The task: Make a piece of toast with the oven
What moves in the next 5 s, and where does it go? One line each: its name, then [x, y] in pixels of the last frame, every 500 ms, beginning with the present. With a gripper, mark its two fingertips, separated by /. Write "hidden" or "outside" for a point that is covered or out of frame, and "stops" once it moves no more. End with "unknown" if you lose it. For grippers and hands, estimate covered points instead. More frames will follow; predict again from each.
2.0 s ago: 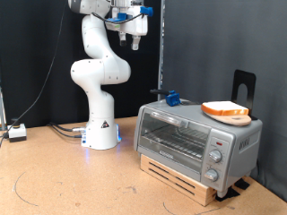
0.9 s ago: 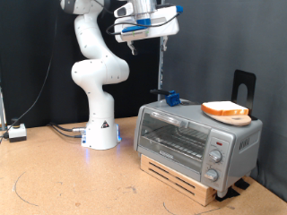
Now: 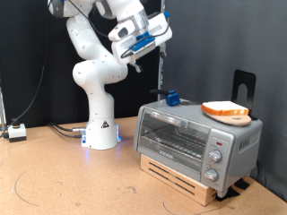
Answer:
glass oven door with handle: [171, 142] [171, 142] [171, 142] [171, 142] [171, 142] [171, 142] [169, 143] [165, 146] [163, 148] stops
gripper: [142, 70]/[162, 58] [143, 88]/[163, 77] [143, 92]/[161, 79] [138, 104]/[156, 93] [138, 111]/[155, 100] [139, 122]/[157, 112] [134, 125]/[153, 115] [125, 133]/[146, 124] [122, 147]/[144, 139] [123, 150]/[145, 141] [128, 147]/[149, 136]

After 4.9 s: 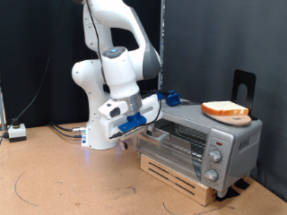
glass oven door with handle: [163, 148] [162, 149] [162, 149] [160, 152] [157, 158] [154, 166] [151, 173] [150, 178] stops
gripper: [127, 147]/[149, 137] [127, 146]/[149, 136] [127, 146]/[149, 135] [122, 148]/[144, 139] [112, 157]/[135, 150] [105, 164]/[129, 158] [94, 181]/[119, 176] [94, 189]/[119, 185] [81, 193]/[108, 192] [90, 190]/[117, 185] [99, 168]/[123, 155]

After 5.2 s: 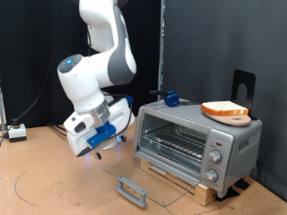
gripper: [101, 157]/[123, 142] [107, 145]/[126, 128] [114, 123]/[129, 103] [131, 112]/[140, 90] [148, 93]/[145, 73] [155, 82]/[145, 67] [158, 64]/[144, 56] [159, 60]/[144, 54] [160, 63]/[148, 59] [161, 67]/[151, 63] [167, 79]/[157, 77]

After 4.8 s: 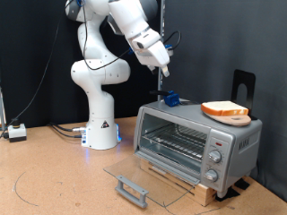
spatula with blue grip block: [174, 98] [174, 98] [174, 98] [174, 98] [174, 98] [175, 98] [178, 98] [178, 97] [178, 90] [177, 85] [165, 84]
gripper: [166, 75]/[157, 73] [168, 85]/[157, 81] [171, 95]/[160, 90] [175, 100]/[164, 95] [178, 102]/[167, 97] [177, 102]/[171, 99] [179, 100]/[174, 98] [180, 99]/[175, 97] [180, 93]/[175, 91] [179, 86]/[174, 85] [163, 84]/[160, 83]

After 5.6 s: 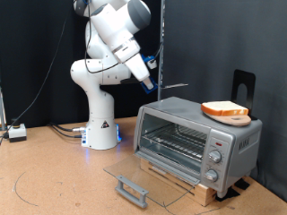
spatula with blue grip block: [152, 84] [130, 91] [128, 92] [140, 99] [146, 104] [153, 106] [160, 106] [166, 105] [172, 105] [175, 104] [175, 103]
gripper: [151, 87]/[150, 85] [129, 94]/[129, 92] [124, 96]/[125, 94] [139, 101]/[136, 98] [144, 108]/[142, 103] [151, 109]/[149, 105] [159, 109]/[157, 105] [165, 108]/[162, 104] [172, 107]/[168, 103] [174, 106]/[170, 102] [174, 105]/[171, 101]

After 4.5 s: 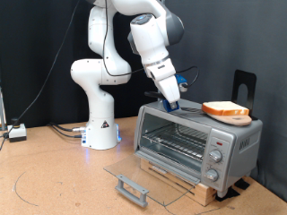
spatula with blue grip block: [175, 104] [175, 103] [175, 103] [177, 100] [180, 98] [191, 104] [193, 102] [196, 101] [194, 99] [188, 97] [182, 95]
slice of bread: [226, 108] [226, 108] [226, 108] [225, 107] [225, 107] [225, 108] [225, 106] [225, 104] [221, 101] [215, 97] [209, 93]
gripper: [174, 106]/[170, 102] [174, 105]/[171, 101] [174, 105]/[171, 101] [175, 103]/[171, 99] [178, 101]/[174, 97] [188, 106]/[185, 102] [196, 109]/[192, 105] [198, 104]/[194, 101] [193, 102]/[190, 98] [186, 98]/[183, 94] [179, 97]/[176, 93]

